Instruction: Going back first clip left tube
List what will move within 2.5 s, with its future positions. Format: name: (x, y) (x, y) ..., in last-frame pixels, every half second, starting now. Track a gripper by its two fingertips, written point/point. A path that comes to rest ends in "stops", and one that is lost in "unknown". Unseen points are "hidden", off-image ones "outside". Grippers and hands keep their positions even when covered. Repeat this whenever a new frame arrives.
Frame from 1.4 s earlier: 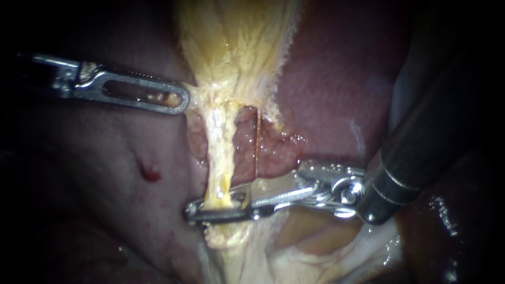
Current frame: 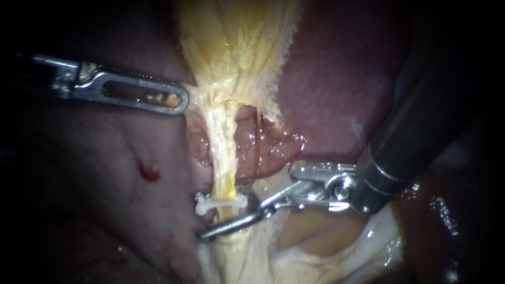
left gripper: (189, 99)/(187, 102) (189, 99)/(186, 102) (188, 100)/(186, 103) (187, 100)/(185, 103) (191, 103)/(188, 106) (213, 113)/(210, 117)
right gripper: (196, 196)/(199, 236) (215, 183)/(220, 224) (234, 169)/(241, 212) (273, 148)/(281, 195) (299, 135)/(306, 186) (301, 135)/(308, 186)

